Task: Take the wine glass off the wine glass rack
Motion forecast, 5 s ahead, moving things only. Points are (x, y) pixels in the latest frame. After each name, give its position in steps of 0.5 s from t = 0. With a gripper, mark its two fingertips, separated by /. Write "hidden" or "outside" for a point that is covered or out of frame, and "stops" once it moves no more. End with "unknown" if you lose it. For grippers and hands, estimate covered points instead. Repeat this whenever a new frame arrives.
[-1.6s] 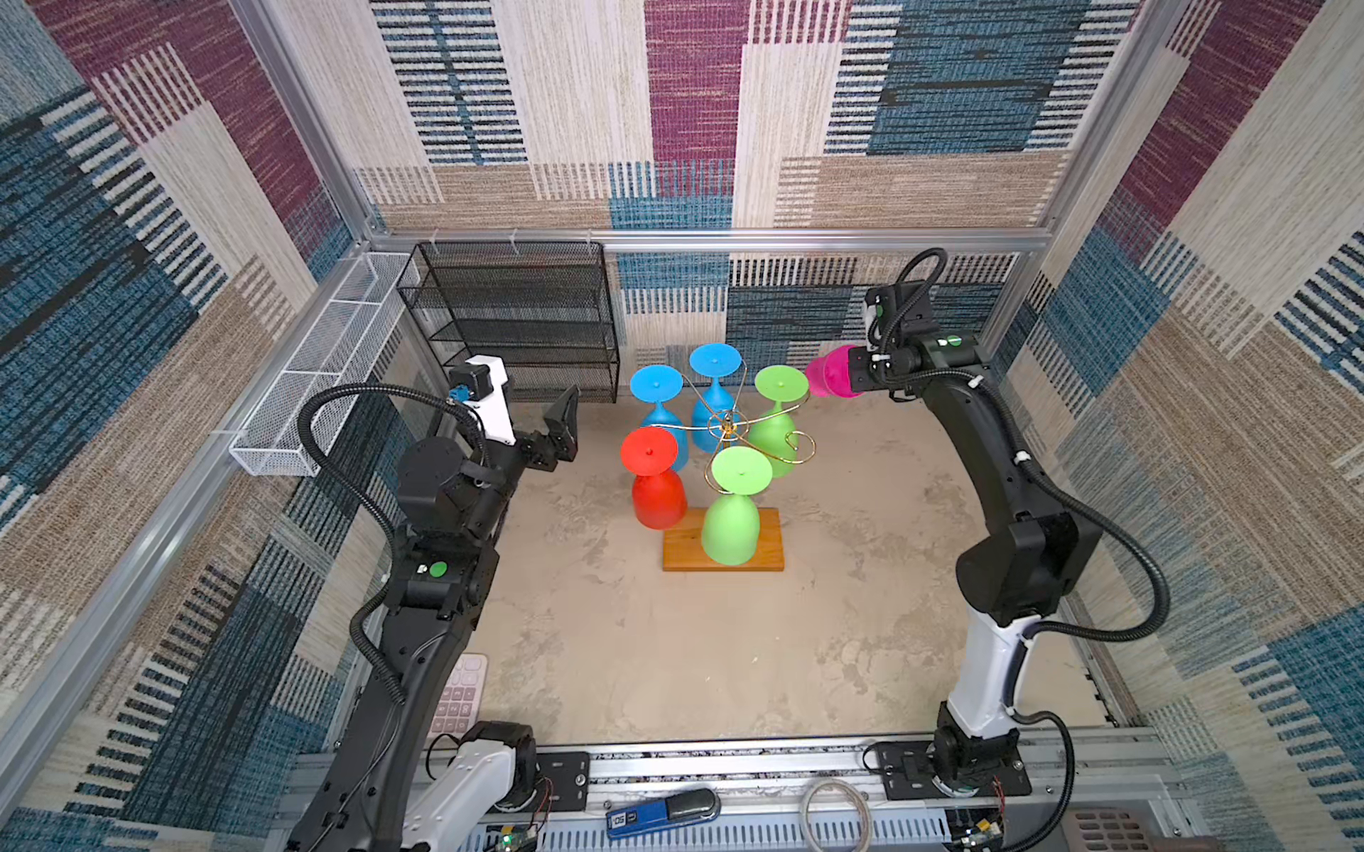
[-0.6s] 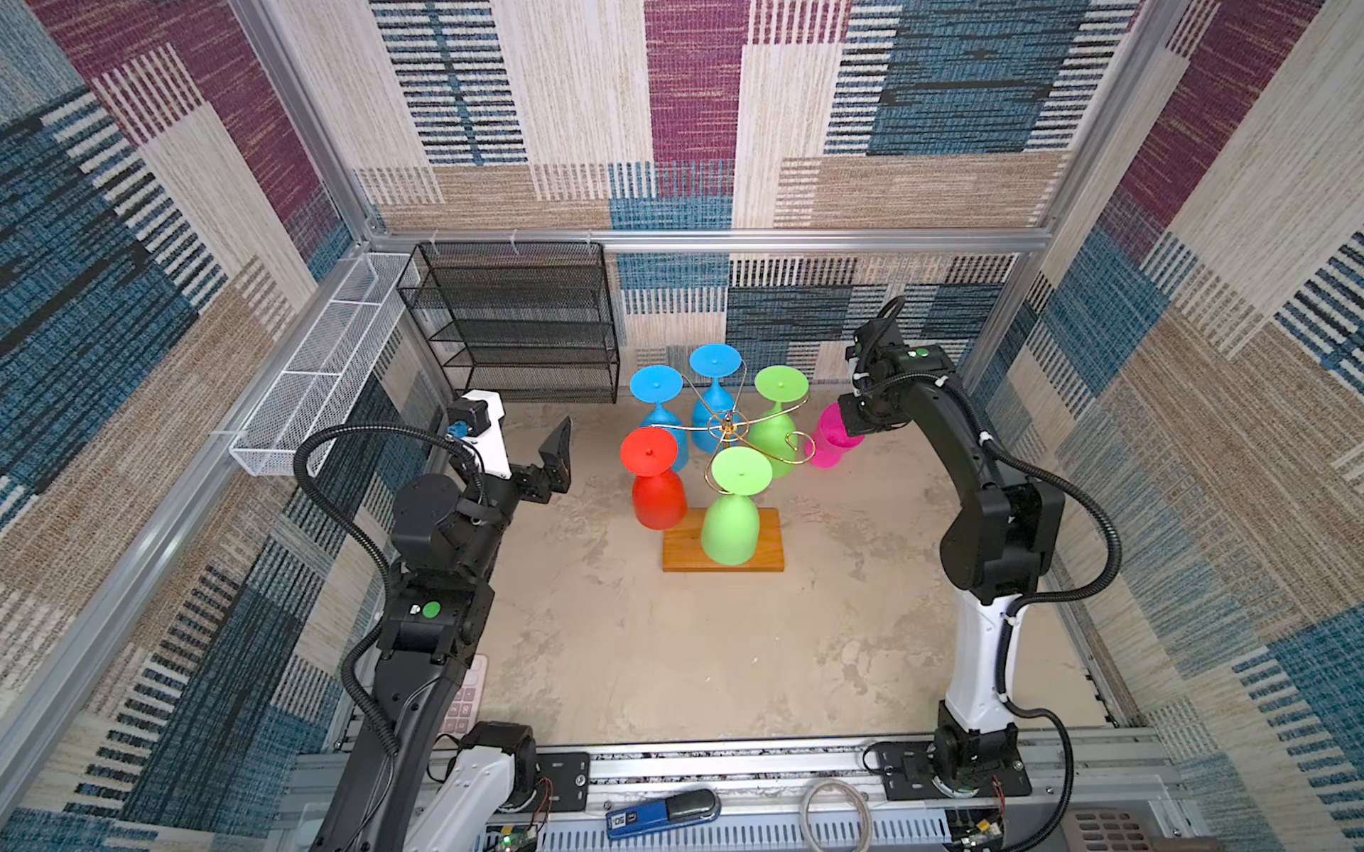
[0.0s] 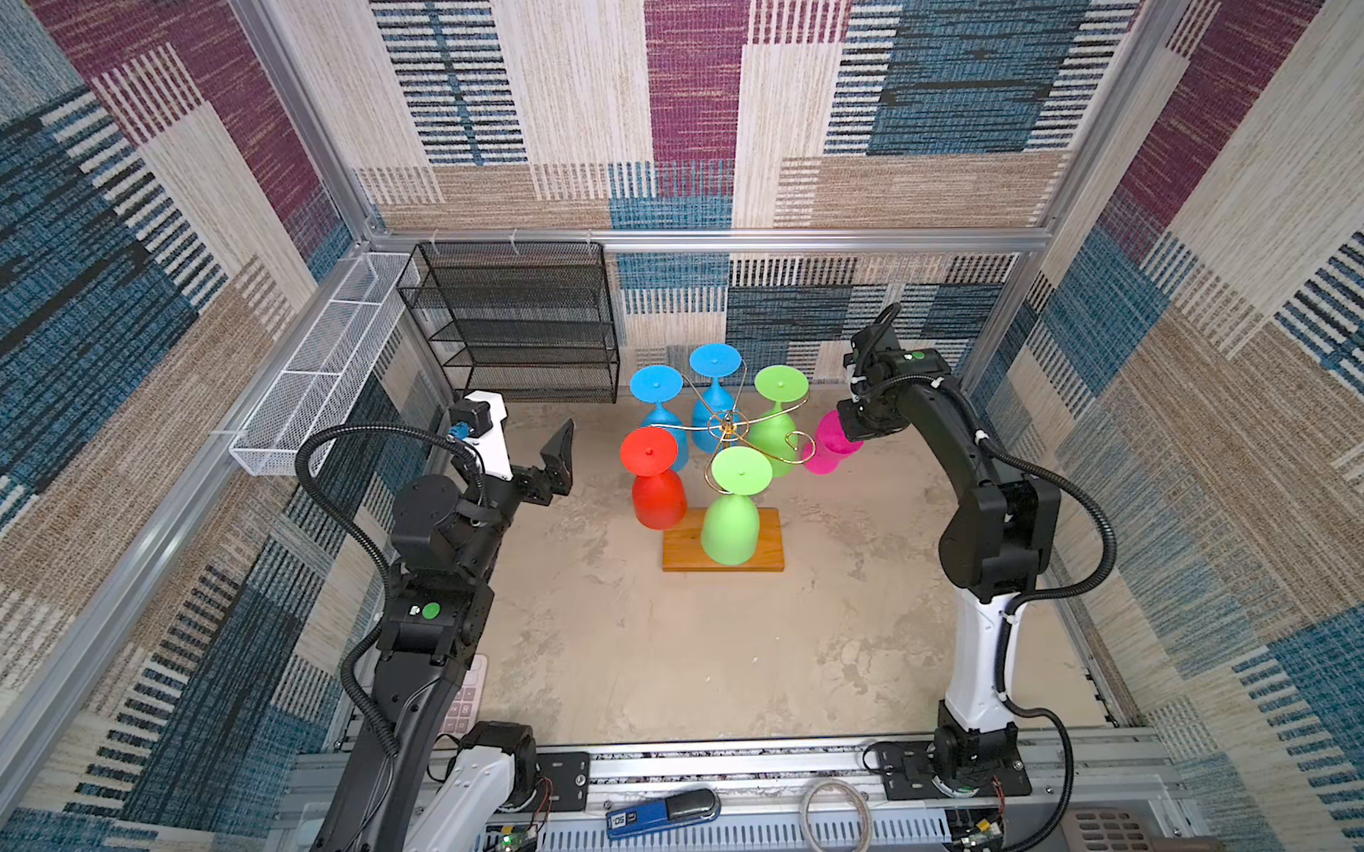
robot's right gripper: (858, 432)/(864, 431) (845, 403)/(863, 401) (844, 363)/(867, 361) (823, 379)/(850, 377) (805, 371)/(821, 371) (799, 377)/(811, 376) (789, 382)/(796, 382) (791, 380)/(798, 380) (791, 376)/(800, 376) stops

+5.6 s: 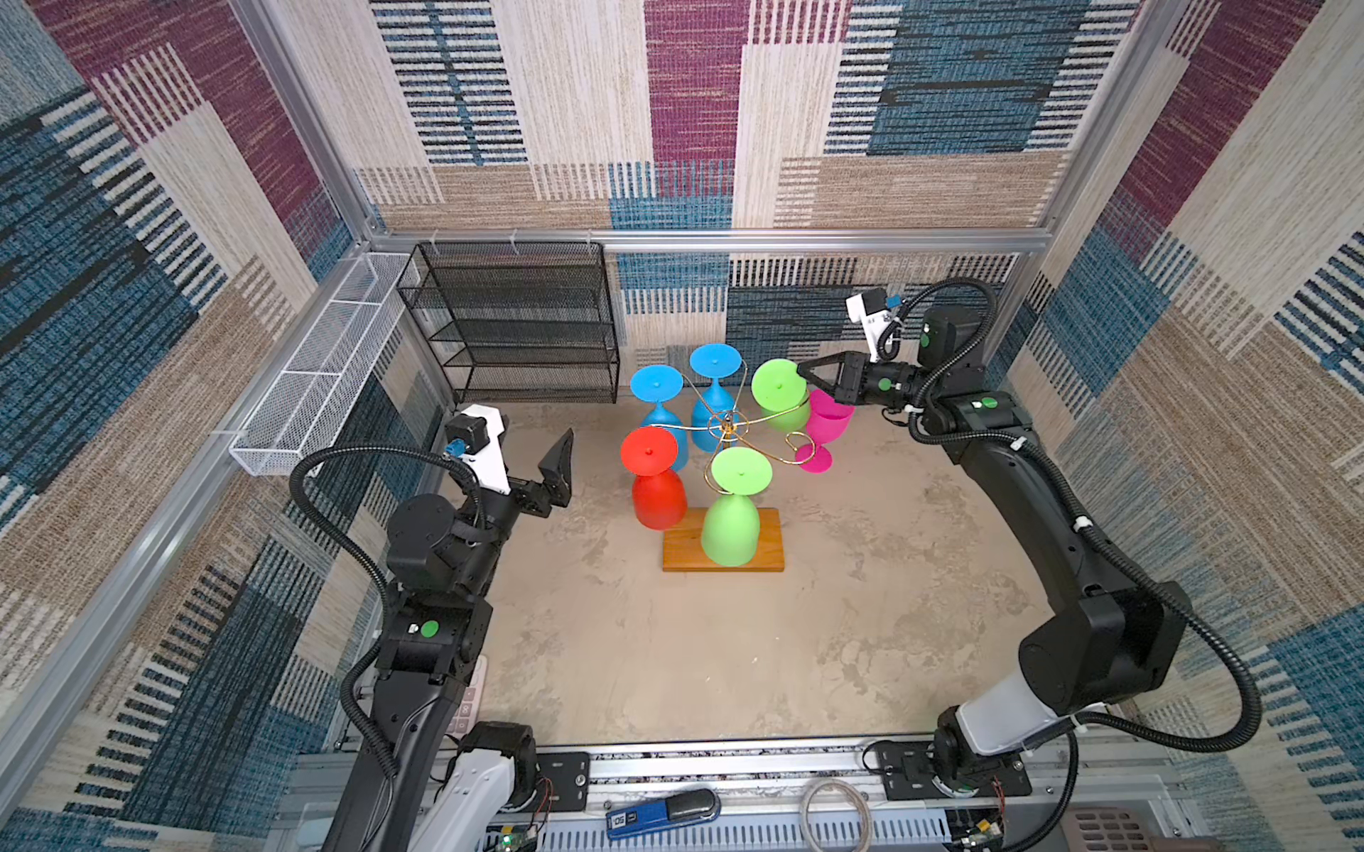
green wine glass: (784, 398) (790, 395) (794, 395) (797, 393) (798, 401) (798, 405) (794, 407) (786, 405) (775, 398) (772, 387) (783, 370)
robot's right gripper: (798, 369)/(799, 369) (803, 362)/(804, 363) (811, 368)/(811, 368) (818, 364)/(818, 364) (821, 371)/(822, 371) (822, 376)/(822, 376) (819, 380)/(819, 380) (807, 381)/(808, 381) (800, 368)/(801, 369) (797, 358)/(797, 358) (801, 338)/(801, 339)

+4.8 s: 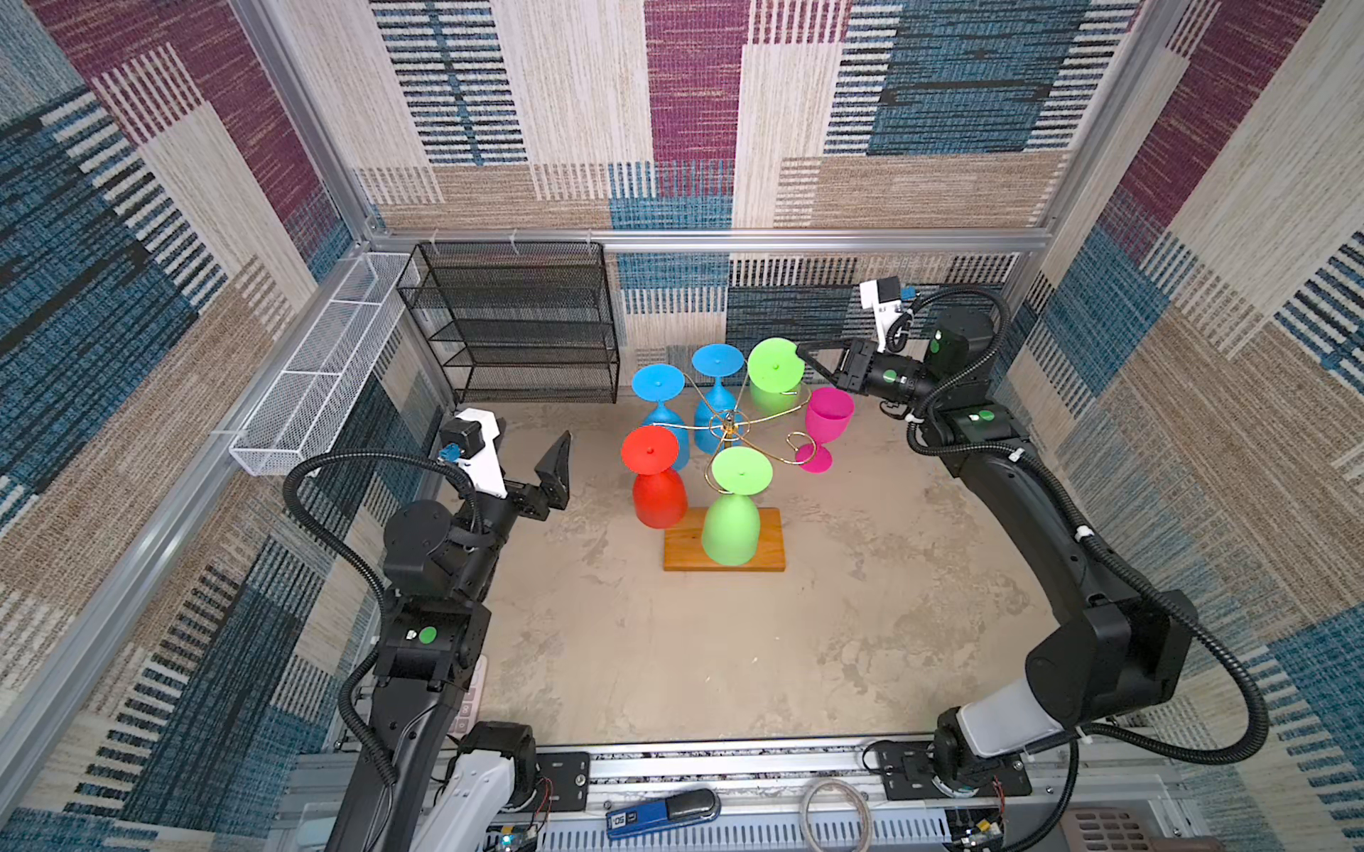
green wine glass: (776, 377) (792, 361) (820, 331) (818, 318) (792, 317) (771, 324) (761, 331) (743, 313) (736, 309) stops
robot's left gripper: (505, 422)/(566, 433) (507, 413)/(566, 424) (586, 364)/(606, 369) (677, 347)/(682, 351) (730, 343)/(733, 345) (750, 336)/(751, 337) (753, 332)/(753, 332) (722, 305)/(722, 305) (709, 297)/(709, 296) (699, 294)/(699, 293) (695, 291)/(694, 290)
robot's right gripper: (798, 349)/(799, 349) (809, 331)/(809, 332) (847, 305)/(848, 305) (851, 297)/(852, 297) (818, 306)/(819, 305) (797, 314)/(798, 313) (793, 315)/(793, 314) (811, 357)/(853, 316) (756, 364)/(808, 310) (723, 342)/(776, 290) (707, 333)/(757, 283)

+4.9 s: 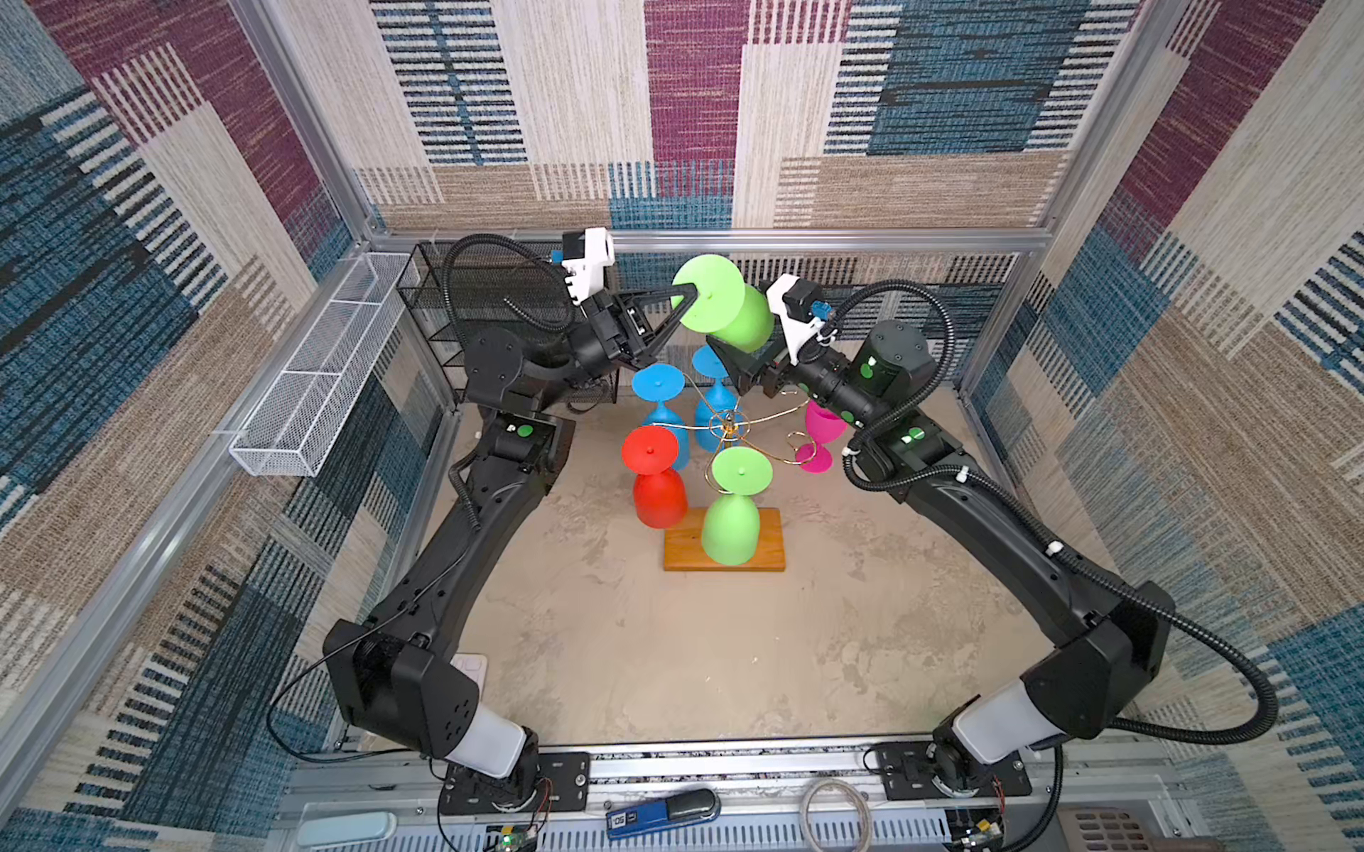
green wine glass: (727, 307) (724, 305) (732, 329) (757, 390) stops
robot's left gripper: (695, 291)/(695, 290) (689, 289)/(689, 288) (682, 283)/(675, 277) (673, 292)/(670, 290) (639, 297)/(639, 294) (615, 315)/(622, 313) (605, 328)/(615, 326) (597, 334)/(608, 332) stops
robot's right gripper: (709, 336)/(760, 285) (700, 326)/(747, 278) (711, 319)/(753, 280) (726, 310)/(762, 285) (719, 279)/(753, 263) (736, 320)/(779, 301) (827, 390)/(863, 373) (798, 427)/(821, 410) (786, 423)/(808, 408) (782, 414)/(798, 403) (783, 411)/(792, 404)

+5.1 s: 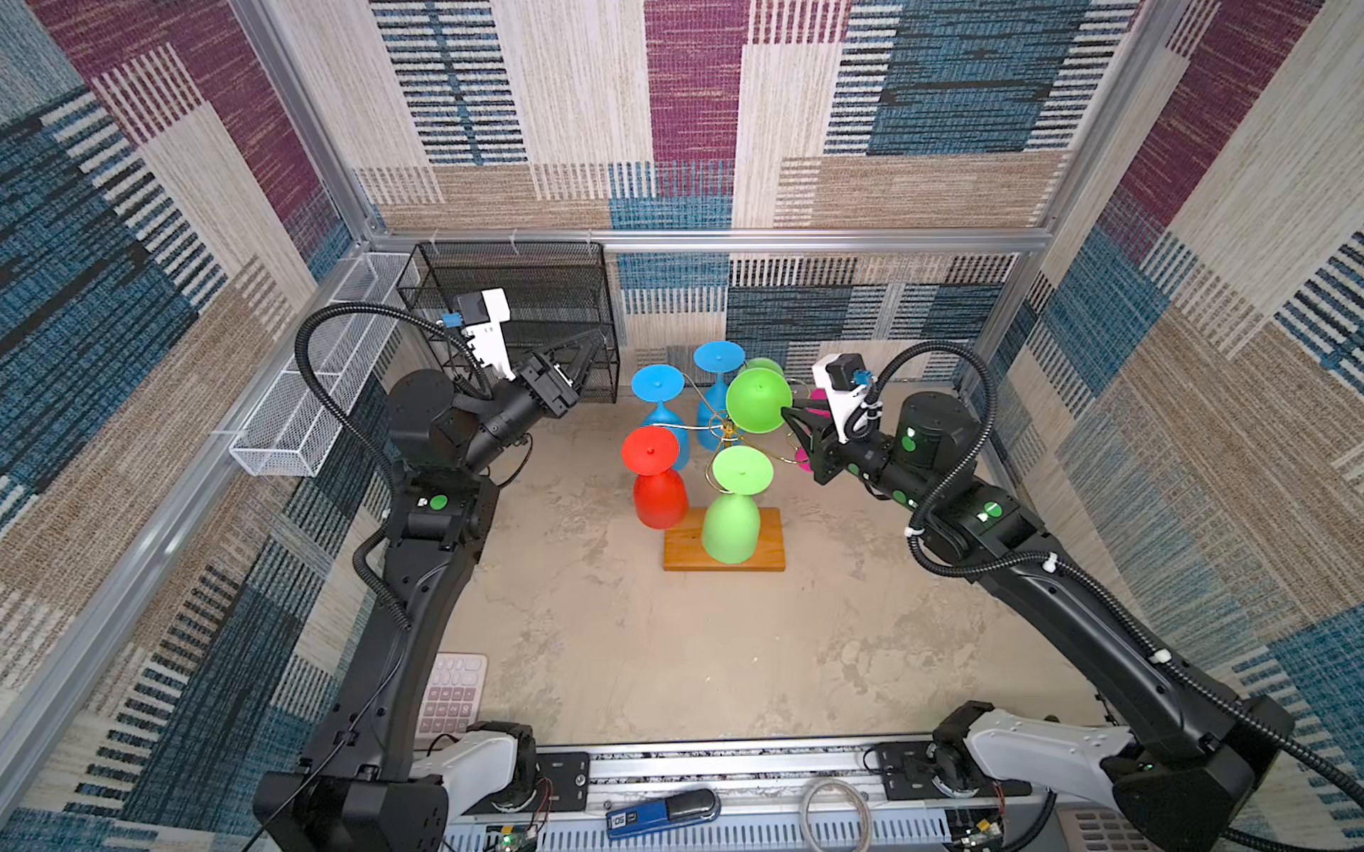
green wine glass: (759, 394) (757, 390) (754, 390) (754, 390) (754, 390) (757, 388) (757, 381) (765, 375) (778, 382) (786, 377) (797, 377)
robot's right gripper: (782, 411)/(793, 404) (778, 402)/(815, 381) (774, 343)/(822, 324) (761, 336)/(796, 323) (764, 358)/(795, 348) (776, 362)/(783, 359) (787, 357)/(789, 357) (798, 352)/(800, 352) (812, 363)/(815, 362) (820, 356)/(823, 355) (830, 355)/(833, 354)

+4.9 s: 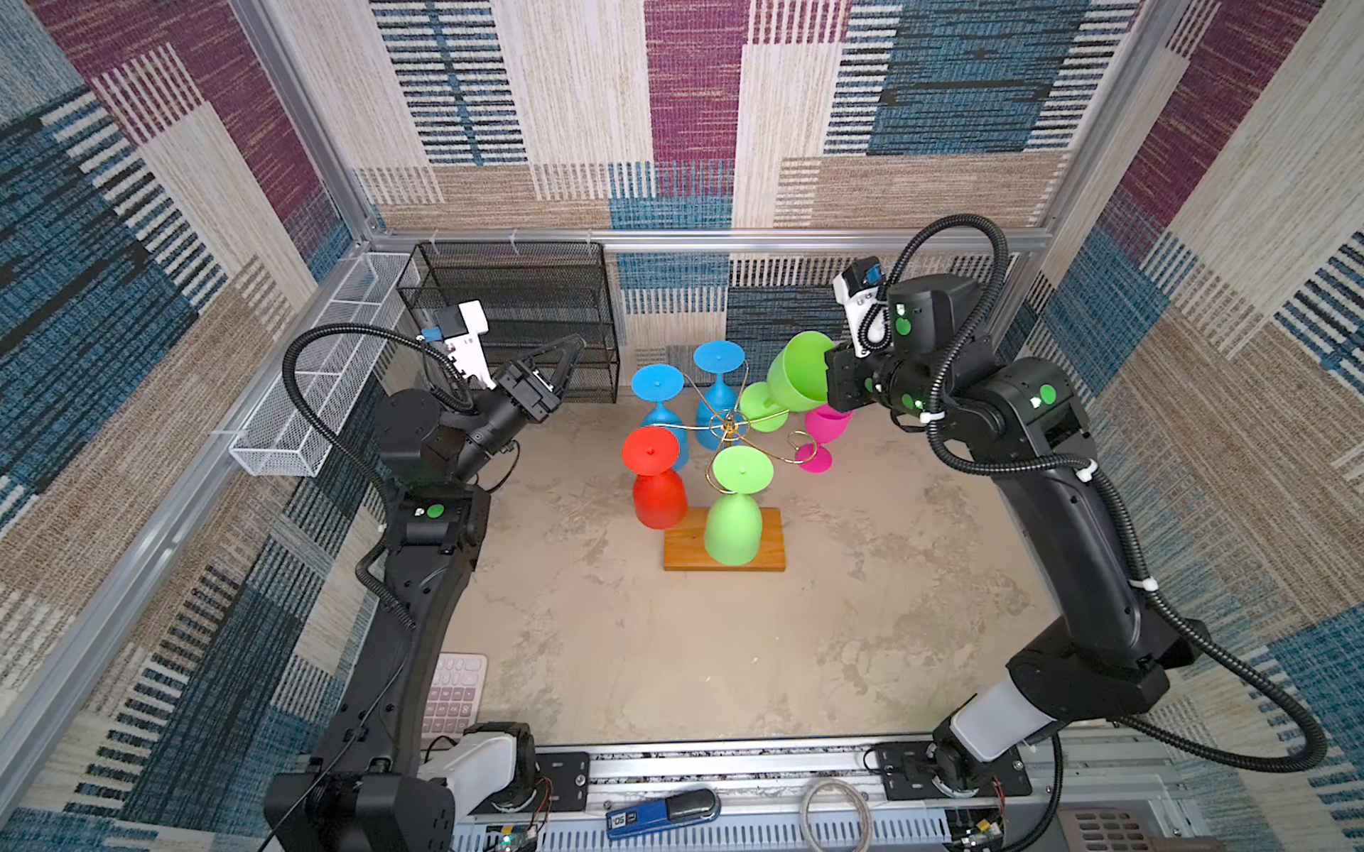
green wine glass: (795, 377) (804, 377) (838, 346) (895, 319) (899, 413) (889, 430) (884, 435) stops
robot's left gripper: (570, 344)/(580, 340) (568, 345)/(578, 341) (565, 347)/(575, 342) (550, 351)/(561, 346) (501, 364)/(521, 358) (497, 379)/(522, 371) (493, 382)/(520, 374) (492, 385)/(519, 376) (493, 389)/(520, 380) (492, 397)/(518, 388) (494, 407)/(519, 398)
robot's right gripper: (827, 357)/(830, 356) (841, 357)/(843, 357) (846, 337)/(849, 336) (938, 309)/(941, 309) (935, 397)/(938, 397) (919, 416)/(921, 416) (908, 418)/(910, 418) (906, 411)/(917, 411) (897, 359)/(931, 365) (882, 452)/(896, 454) (836, 517)/(842, 518)

